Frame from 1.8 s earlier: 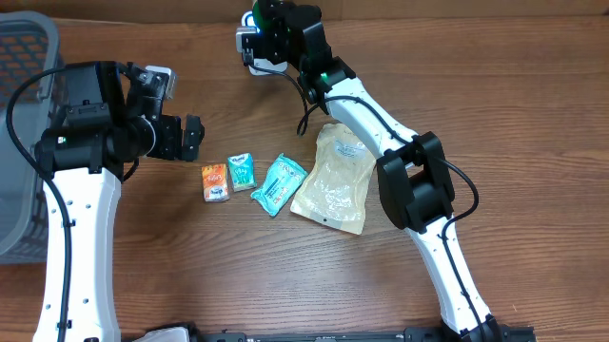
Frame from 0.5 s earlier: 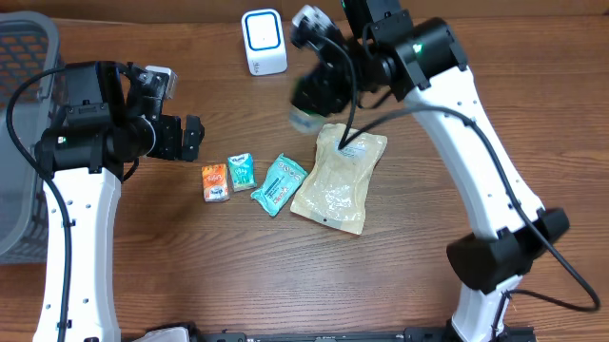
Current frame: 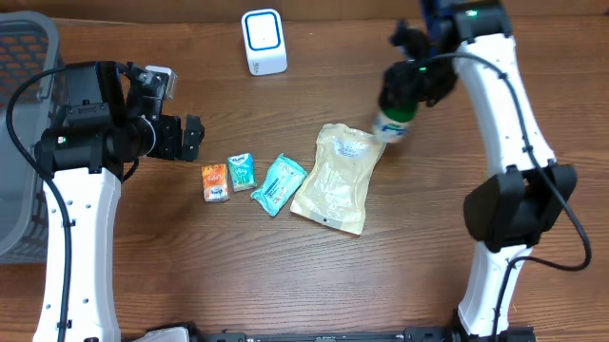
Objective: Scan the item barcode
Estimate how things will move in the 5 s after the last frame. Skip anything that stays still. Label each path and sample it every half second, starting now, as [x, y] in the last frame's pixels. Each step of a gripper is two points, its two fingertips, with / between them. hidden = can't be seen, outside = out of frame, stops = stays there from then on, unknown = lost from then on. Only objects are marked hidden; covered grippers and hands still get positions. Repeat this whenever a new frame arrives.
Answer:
jar with green lid: [395, 119] [439, 133] [455, 119] [457, 111] [458, 111] [458, 111] [458, 111] [458, 111] hidden hidden [458, 111]
robot's right gripper: [388, 103]/[412, 99] [431, 116]/[455, 118] [447, 101]/[472, 102] [449, 99]/[473, 99] [437, 117]/[481, 117] [437, 63]/[484, 73] [384, 101]/[414, 110] [363, 152]/[385, 157] [368, 156]/[394, 160] [353, 172]/[376, 182] [343, 172]/[350, 177]

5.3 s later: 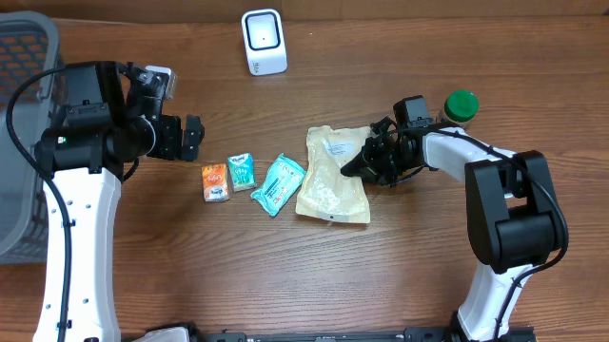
beige pouch with brown label: [336, 175] [371, 167] [392, 176] [377, 177] [366, 194] [366, 194] [366, 194] [364, 195] [355, 199] [351, 195] [339, 183]
robot's left gripper: [152, 124]/[202, 131] [152, 124]/[202, 131] [152, 124]/[202, 131] [152, 124]/[202, 131] [152, 124]/[202, 131] [152, 124]/[202, 131] [152, 124]/[202, 131] [152, 124]/[202, 131] [155, 120]/[204, 124] [265, 138]/[265, 138] [295, 153]/[295, 153]
robot's right gripper: [345, 173]/[346, 174] [385, 159]/[385, 160] [414, 164]/[414, 164] [372, 180]/[396, 167] [317, 188]/[349, 176] [369, 136]/[405, 135] [386, 171]/[408, 176] [375, 180]/[391, 185] [367, 187]/[374, 189] [372, 192]/[372, 192] [353, 174]/[353, 174]

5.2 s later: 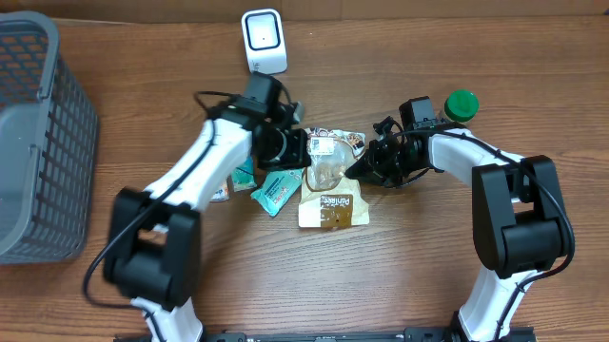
beige pouch with brown label: [334, 179] [334, 180] [336, 181] [335, 181] [334, 179] [334, 177] [344, 176] [350, 157] [346, 127] [342, 96] [318, 56]
robot's left gripper: [312, 164]/[312, 164] [319, 178]/[319, 178] [313, 187]/[313, 187] [310, 187]/[310, 187] [307, 187]/[307, 187] [304, 191]/[304, 191] [277, 120]/[277, 120] [163, 108]/[170, 104] [119, 122]/[165, 107] [114, 116]/[161, 103] [114, 116]/[161, 103]
robot's right gripper: [349, 175]/[351, 176] [347, 172]/[357, 178] [353, 172]/[370, 183] [343, 171]/[362, 183] [323, 177]/[328, 180] [335, 173]/[337, 175] [350, 174]/[352, 176] [356, 159]/[357, 159] [357, 155]/[358, 155] [360, 115]/[362, 116] [313, 51]/[317, 51]

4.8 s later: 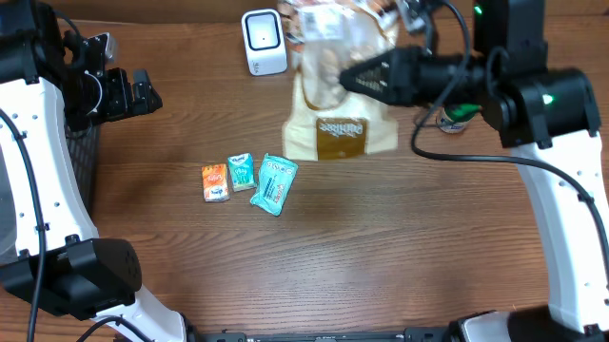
beige pouch with brown label: [340, 78] [306, 37] [303, 17] [297, 16] [289, 24] [284, 29] hidden [519, 74] [501, 154] [486, 167] [464, 171]
robot's right gripper: [340, 77]/[342, 77] [309, 23]/[314, 22] [304, 6]/[307, 3] [294, 24]/[297, 22] [292, 29]/[294, 26] [294, 39]/[297, 36] [365, 13]/[371, 12] [530, 81]/[534, 85] [514, 147]/[516, 150] [495, 162]/[498, 165] [473, 168]/[475, 172]

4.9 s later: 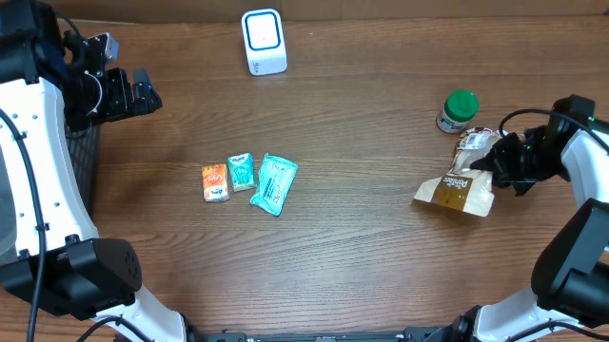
jar with green lid: [458, 111] [449, 107] [442, 105] [442, 105] hidden [442, 105] stops
beige pouch with brown label: [466, 173] [455, 162] [447, 154] stops
teal wipes packet: [274, 184] [274, 184] [274, 184] [274, 184] [274, 184] [274, 184] [274, 184] [274, 184] [272, 186] [270, 189] [313, 166]
robot's right gripper: [474, 168]/[476, 172] [463, 153]/[466, 158] [449, 133]/[461, 156] [457, 143]/[482, 170] [398, 137]/[428, 148] [319, 143]/[349, 136] [289, 148]/[311, 144] [275, 172]/[295, 160] [281, 175]/[294, 168] [286, 179]/[286, 179] [326, 149]/[326, 149]

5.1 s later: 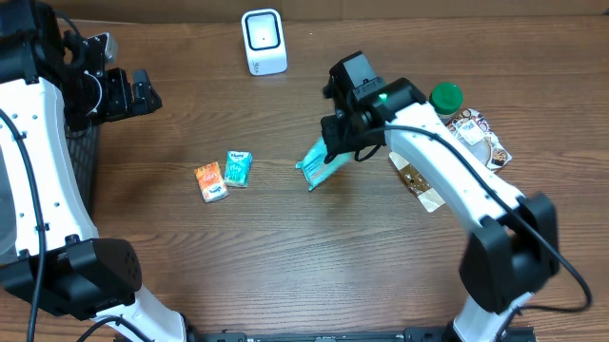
teal wipes packet: [324, 160] [330, 165] [335, 156] [336, 156] [337, 154] [312, 169] [268, 143] [280, 159] [283, 170] stops
robot's right gripper: [336, 141]/[336, 141] [337, 139]/[348, 136] [302, 175]/[316, 166] [312, 171]/[327, 161] [320, 169]/[322, 168] [314, 174]/[314, 174] [261, 142]/[261, 142] [284, 158]/[284, 158] [311, 166]/[317, 169] [343, 159]/[367, 166] [314, 163]/[343, 166]

